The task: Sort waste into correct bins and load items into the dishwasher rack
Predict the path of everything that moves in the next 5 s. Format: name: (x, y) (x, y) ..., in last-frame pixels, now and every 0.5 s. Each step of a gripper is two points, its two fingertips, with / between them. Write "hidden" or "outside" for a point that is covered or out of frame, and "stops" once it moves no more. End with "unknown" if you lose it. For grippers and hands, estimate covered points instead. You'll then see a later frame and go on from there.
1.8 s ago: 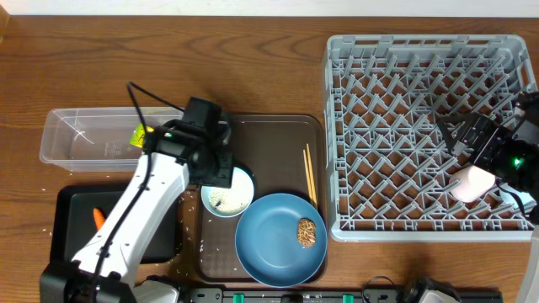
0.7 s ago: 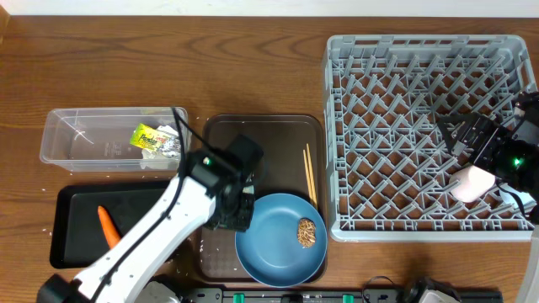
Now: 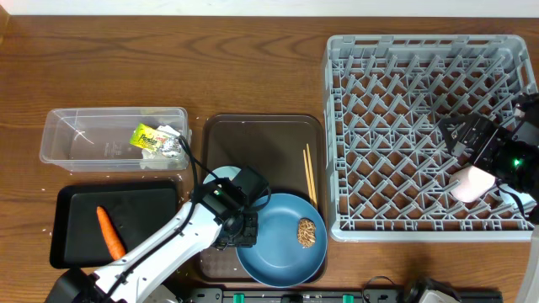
large blue plate: (280, 240) (280, 240) (283, 245) (285, 247) (287, 246) (271, 230) (243, 204) (197, 182) (106, 198) (82, 210) (77, 215)
brown mushroom-like food scrap: (307, 232) (307, 232) (309, 238) (311, 242) (313, 243) (297, 225) (268, 194) (219, 167) (124, 183) hidden (103, 219)
robot's left gripper: (234, 238)/(248, 239) (232, 245)/(243, 246) (244, 245)/(245, 246) (244, 246)/(245, 247) (243, 250)/(252, 252) (251, 250)/(252, 250) (246, 235)/(247, 235) (158, 203)/(159, 203) (69, 238)/(70, 237) (53, 249)/(54, 248) (48, 246)/(49, 245)

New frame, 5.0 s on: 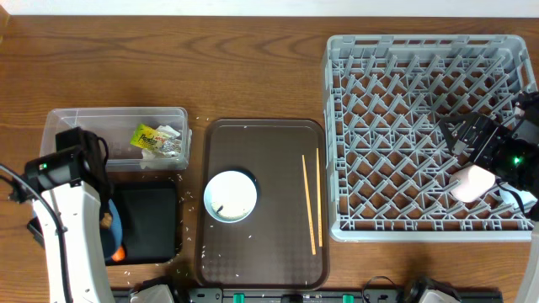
large blue plate: (77, 215) (73, 215) (73, 209) (76, 202) (82, 195) (121, 158) (209, 109) (265, 119) (280, 122) (295, 119) (373, 106)
brown mushroom-like food scrap: (103, 219) (99, 223) hidden hidden hidden (147, 226) stops
robot's left gripper: (48, 246)/(49, 245) (43, 244)/(44, 244) (40, 227)/(42, 227) (39, 213)/(40, 213) (43, 202)/(45, 202) (61, 188)/(62, 187) (181, 118)/(182, 118) (221, 125)/(222, 125) (229, 121)/(230, 122) (218, 118)/(247, 125) (208, 112)/(256, 124)
robot's right gripper: (443, 122)/(480, 143) (443, 123)/(479, 144) (442, 124)/(479, 145) (443, 123)/(479, 145) (443, 123)/(479, 145) (440, 124)/(476, 143) (378, 124)/(406, 121) (314, 131)/(339, 112) (311, 115)/(315, 113) (319, 111)/(323, 110) (411, 114)/(416, 114)

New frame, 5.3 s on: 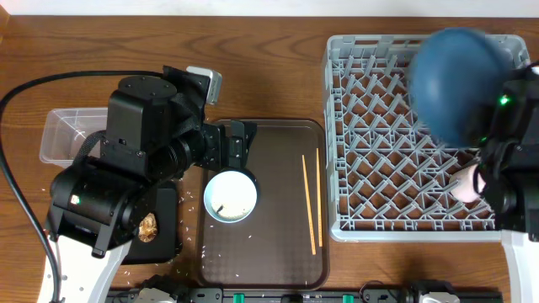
large blue plate: (461, 87) (499, 78) (476, 91) hidden (411, 105) (409, 109) stops
robot's left gripper: (206, 114)/(254, 126) (205, 121)/(253, 133) (204, 125)/(252, 137) (204, 126)/(252, 139) (203, 131)/(250, 144) (187, 150)/(236, 160) (186, 190)/(227, 188) (204, 197)/(233, 193) (202, 194)/(232, 195) (199, 199)/(228, 200) (204, 199)/(223, 200)
robot's right gripper: (511, 108)/(516, 111) (529, 92)/(534, 94) (501, 99)/(507, 100) (448, 101)/(490, 98) (406, 98)/(451, 91) (388, 103)/(431, 100) (374, 124)/(413, 123) (372, 127)/(413, 126) (372, 129)/(413, 129) stops

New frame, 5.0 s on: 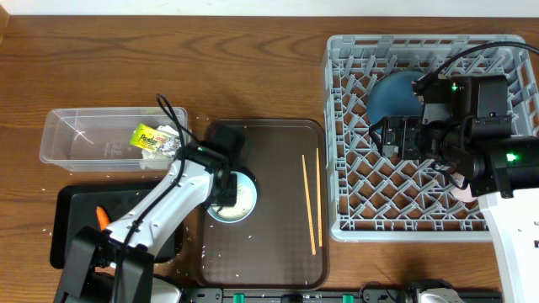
small light blue bowl: (230, 196) (246, 197) (249, 198) (249, 199) (249, 199) (249, 199) hidden hidden (251, 203) stops
white rice: (232, 200) (247, 200) (249, 201) (250, 202) (250, 202) (250, 202) hidden hidden hidden hidden (253, 205)
robot's left gripper: (204, 197)/(224, 198) (225, 199)/(239, 200) (227, 203)/(237, 205) (225, 203)/(241, 205) (208, 201)/(237, 206) (230, 183)/(262, 192) (263, 214)/(281, 225) (270, 217)/(279, 224) (272, 221)/(273, 222) (267, 221)/(268, 222) (265, 202)/(265, 203)
robot's right gripper: (372, 131)/(413, 131) (372, 130)/(413, 131) (372, 130)/(414, 131) (372, 130)/(414, 131) (372, 129)/(414, 130) (372, 125)/(414, 126) (409, 109)/(451, 128) stops

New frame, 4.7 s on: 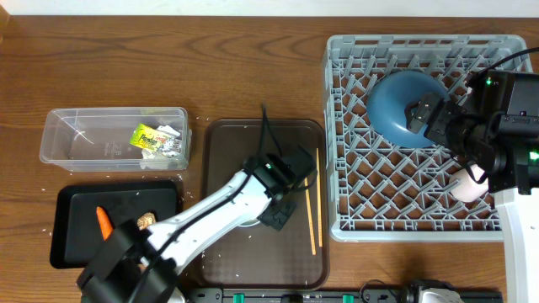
small light blue bowl: (248, 200) (253, 201) (254, 200) (256, 199) (250, 190) (209, 183) (146, 195) (120, 203) (119, 201) (117, 199) (131, 186)
white rice: hidden (253, 205) (255, 204) (256, 204) hidden (184, 185) (146, 199) (123, 214) (127, 222) (131, 230) (133, 232)
robot's left gripper: (269, 213)/(269, 214) (269, 198)/(270, 199) (272, 196)/(286, 200) (278, 202)/(282, 203) (269, 202)/(270, 202) (247, 176)/(248, 176) (153, 170)/(154, 169) (132, 185)/(132, 184) (118, 187)/(118, 187) stops

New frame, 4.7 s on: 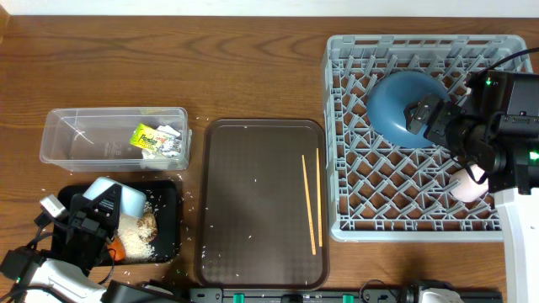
small light blue bowl: (116, 198) (140, 178) (165, 158) (228, 127) (324, 117) (334, 123) (344, 130) (346, 135) (342, 139) (339, 143) (339, 143)
robot's left gripper: (117, 186)/(117, 186) (124, 189)/(124, 189) (161, 177)/(161, 177) (252, 109)/(252, 110) (342, 125)/(343, 125) (352, 128)/(352, 128) (358, 131)/(359, 131) (358, 136)/(358, 136) (335, 132)/(344, 131) (313, 120)/(325, 117) (275, 100)/(285, 96)
robot's right gripper: (408, 110)/(449, 131) (407, 109)/(447, 130) (417, 99)/(458, 120) (450, 110)/(489, 139) (448, 116)/(487, 145) (447, 118)/(486, 148) (446, 119)/(485, 149) (446, 121)/(485, 151) (445, 121)/(485, 151) (445, 121)/(485, 151) (395, 129)/(437, 141)

